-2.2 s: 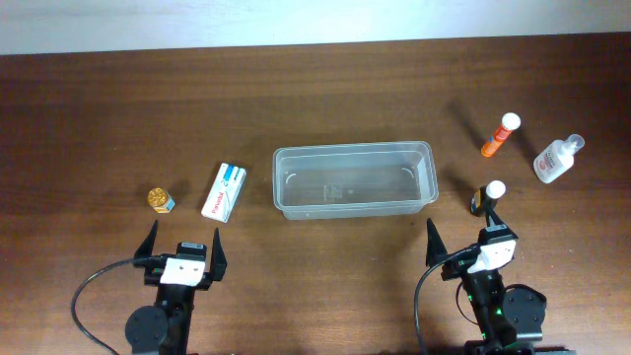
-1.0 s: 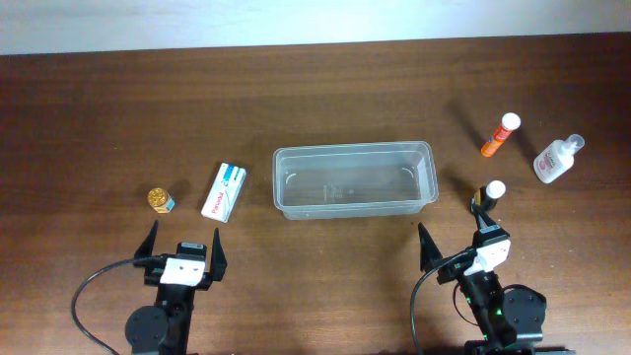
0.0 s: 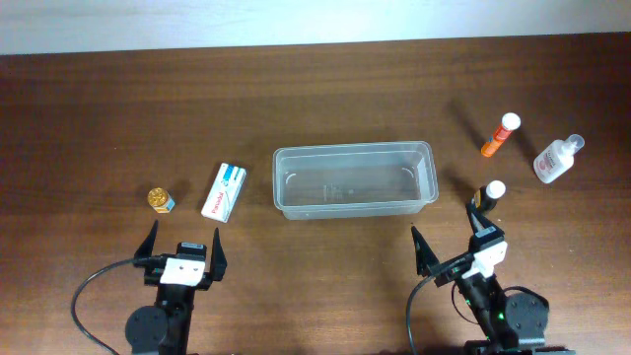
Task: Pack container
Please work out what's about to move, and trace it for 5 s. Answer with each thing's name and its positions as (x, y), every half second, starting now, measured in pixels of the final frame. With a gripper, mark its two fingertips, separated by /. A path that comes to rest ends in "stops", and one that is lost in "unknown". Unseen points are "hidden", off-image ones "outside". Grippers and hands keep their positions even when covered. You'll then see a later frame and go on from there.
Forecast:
robot's right gripper: (415, 228)/(463, 205) (447, 203)/(506, 187) (489, 171)/(551, 171) (471, 177)/(524, 179) (458, 191)/(505, 193) (476, 191)/(523, 197) (474, 190)/(521, 196) (469, 199)/(516, 204) (475, 200)/(507, 203) (481, 196)/(499, 198) (484, 196)/(492, 196)

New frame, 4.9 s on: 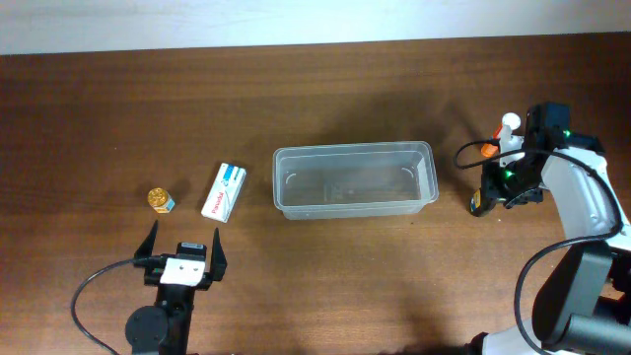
dark bottle with white cap: (488, 197) (485, 200) (495, 175) (434, 147) (422, 154) (410, 160) (408, 165) (409, 170) stops
robot's right gripper: (483, 196)/(492, 196) (482, 202)/(489, 203) (496, 168)/(504, 169) (429, 144)/(437, 143) (405, 151)/(412, 150) (407, 153)/(414, 152) (405, 160)/(412, 159) (403, 168)/(412, 167) (403, 167)/(417, 165) (404, 163)/(423, 160) (413, 131)/(465, 122)

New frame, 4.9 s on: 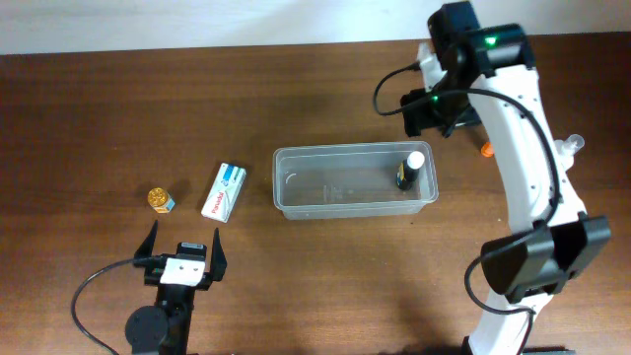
robot's right gripper: (407, 131)/(452, 123) (468, 124)/(527, 125) (550, 128)/(612, 147) (536, 109)/(590, 125) (486, 114)/(535, 123) (487, 111)/(535, 120) (483, 118)/(523, 125) (489, 119)/(513, 123) (489, 122)/(513, 126) (491, 128)/(510, 131) (497, 129)/(507, 131)

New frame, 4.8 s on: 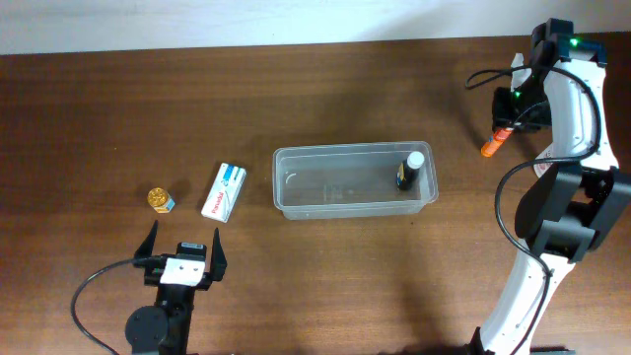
orange tube with white cap: (500, 135) (500, 139) (495, 122) (465, 96) (439, 113) (425, 155) (429, 170) (428, 176) (423, 176) (421, 183) (421, 183)
robot's right gripper: (495, 129)/(509, 131) (497, 130)/(506, 131) (498, 110)/(507, 112) (470, 83)/(479, 84) (412, 127)/(423, 124) (410, 172)/(420, 169) (429, 158)/(439, 157) (424, 171)/(433, 170) (419, 170)/(429, 169) (417, 179)/(427, 177) (416, 179)/(428, 177)

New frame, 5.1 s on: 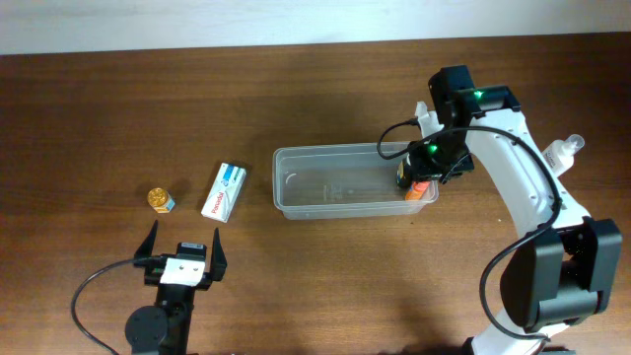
robot's right gripper: (416, 179)/(428, 177) (411, 174)/(434, 172) (455, 125)/(509, 127) (563, 114)/(617, 131) (574, 115)/(627, 121) (550, 143)/(588, 146) (558, 145)/(581, 147) (555, 152)/(574, 153) (556, 152)/(570, 153) (557, 151)/(567, 152) (557, 147)/(564, 148)

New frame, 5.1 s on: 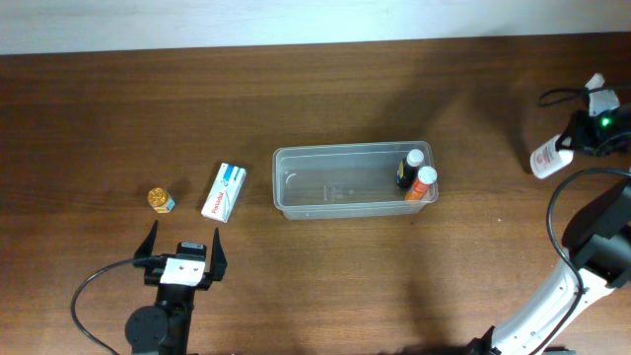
white bottle with clear cap: (556, 155) (509, 93) (426, 100) (402, 147) (400, 156) (397, 164) (393, 171) (392, 173) stops
robot's right gripper: (558, 142)/(565, 143) (502, 83)/(508, 82) (421, 91)/(428, 90) (399, 139)/(407, 137) (397, 145)/(405, 144) (394, 156)/(401, 155) (388, 161)/(395, 160) stops

